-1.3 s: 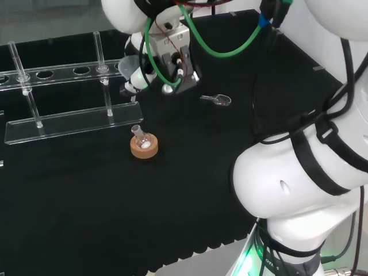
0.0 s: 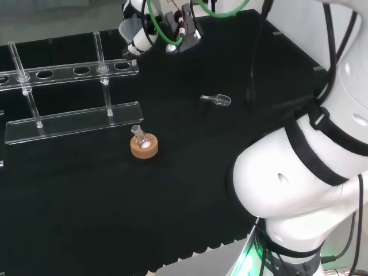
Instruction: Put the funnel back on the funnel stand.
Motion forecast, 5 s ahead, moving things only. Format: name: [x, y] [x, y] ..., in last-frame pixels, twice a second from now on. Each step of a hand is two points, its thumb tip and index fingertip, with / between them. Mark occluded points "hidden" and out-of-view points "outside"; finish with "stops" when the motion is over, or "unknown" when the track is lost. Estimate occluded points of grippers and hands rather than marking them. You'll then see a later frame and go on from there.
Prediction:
translucent plastic funnel: [132, 39] [137, 31] [132, 28] [127, 25] [122, 30] [121, 42] [126, 44] [126, 36] [124, 34] [122, 35] [122, 38]
robot hand: [125, 55]/[131, 36] [130, 45]/[136, 28] [126, 41]/[131, 24] [121, 37]/[126, 21] [116, 41]/[119, 24] [116, 52]/[117, 34] [119, 52]/[121, 34] [118, 45]/[121, 28] [116, 42]/[119, 25] [114, 43]/[118, 26] [113, 46]/[118, 29]

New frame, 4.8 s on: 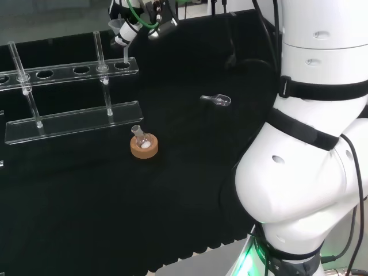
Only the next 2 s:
translucent plastic funnel: [122, 36] [123, 41] [123, 49] [120, 54] [124, 64]
robot hand: [113, 45]/[117, 28] [114, 48]/[119, 31] [114, 57]/[119, 40] [111, 60]/[117, 44] [108, 59]/[113, 41]

